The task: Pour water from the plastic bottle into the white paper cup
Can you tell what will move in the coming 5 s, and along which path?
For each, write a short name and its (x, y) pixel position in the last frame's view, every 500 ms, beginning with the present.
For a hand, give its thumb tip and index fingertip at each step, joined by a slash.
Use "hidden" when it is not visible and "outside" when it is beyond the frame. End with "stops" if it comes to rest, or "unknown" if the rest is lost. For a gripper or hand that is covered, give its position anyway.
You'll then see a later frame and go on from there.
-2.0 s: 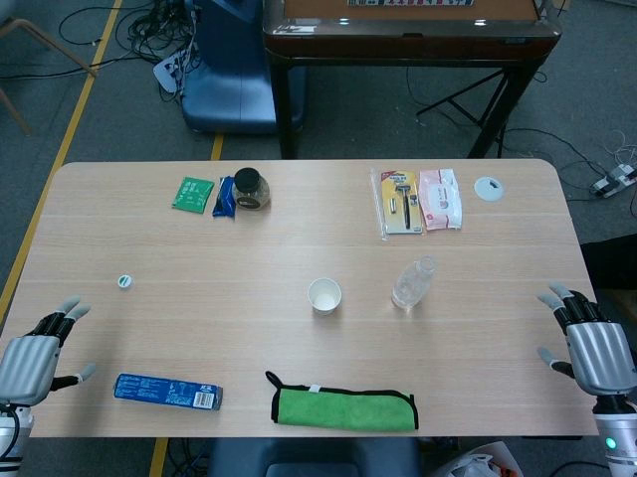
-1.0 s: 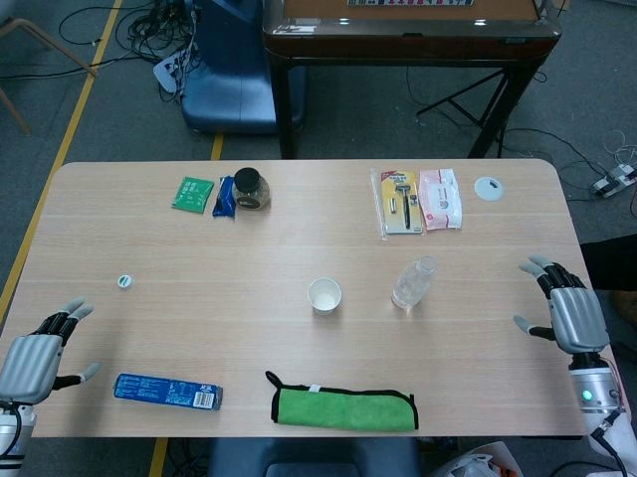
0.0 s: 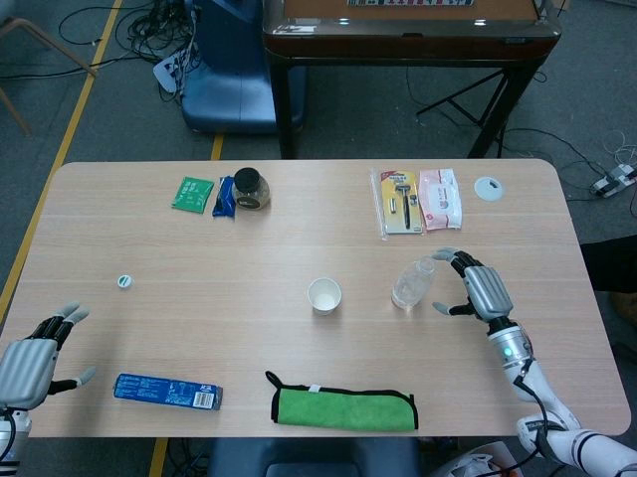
clear plastic bottle: (413, 283) (411, 284) (405, 286) (402, 287) (403, 283) (406, 273) (404, 262) (392, 257) (377, 258) (370, 263) (370, 264)
right robot hand: (433, 303)/(431, 255) (412, 305)/(411, 258) (400, 306)/(398, 261) (394, 306)/(392, 265) (393, 302)/(393, 265) (395, 291)/(397, 255) (395, 280)/(395, 245) (391, 274)/(386, 242) (379, 274)/(373, 243) (375, 275)/(366, 247) (372, 276)/(361, 250)

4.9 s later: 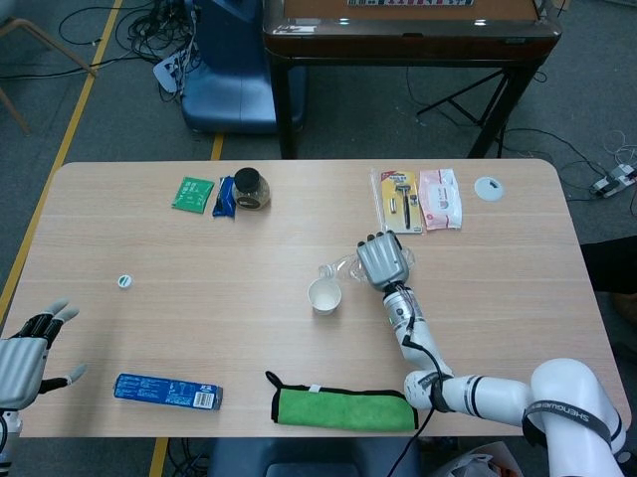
clear plastic bottle: (370, 264) (371, 264) (375, 262) (379, 260) (383, 259) (385, 258) (387, 257) (387, 257) (386, 262) (384, 266) (404, 267)
left robot hand: (86, 365)/(79, 310) (86, 366)/(79, 311) (87, 366)/(81, 315) (86, 367)/(81, 323) (84, 368)/(78, 329) (82, 369)/(76, 332) (82, 369)/(76, 332) stops
right robot hand: (372, 276)/(361, 249) (371, 277)/(358, 250) (374, 276)/(361, 248) (377, 275)/(364, 247) (380, 274)/(366, 246) (382, 273)/(369, 245) (384, 272)/(370, 244) (384, 272)/(370, 244) (385, 276)/(372, 247) (388, 281)/(380, 248) (400, 284)/(397, 245)

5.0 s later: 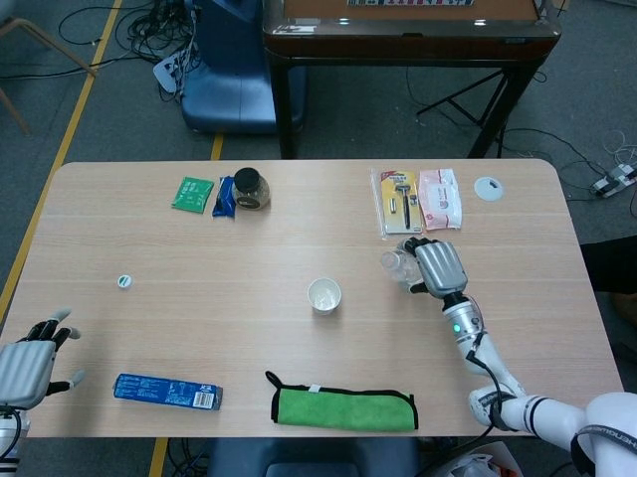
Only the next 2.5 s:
clear plastic bottle: (404, 267) (420, 274) stops
left robot hand: (84, 372)/(79, 336) (85, 373)/(80, 337) (87, 374)/(81, 338) (87, 374)/(82, 339) (89, 374)/(85, 338) (96, 368)/(92, 333)
right robot hand: (400, 284)/(397, 245) (409, 290)/(415, 251) (407, 294)/(409, 256) (418, 294)/(423, 236) (451, 302)/(451, 240) (506, 332)/(511, 266)

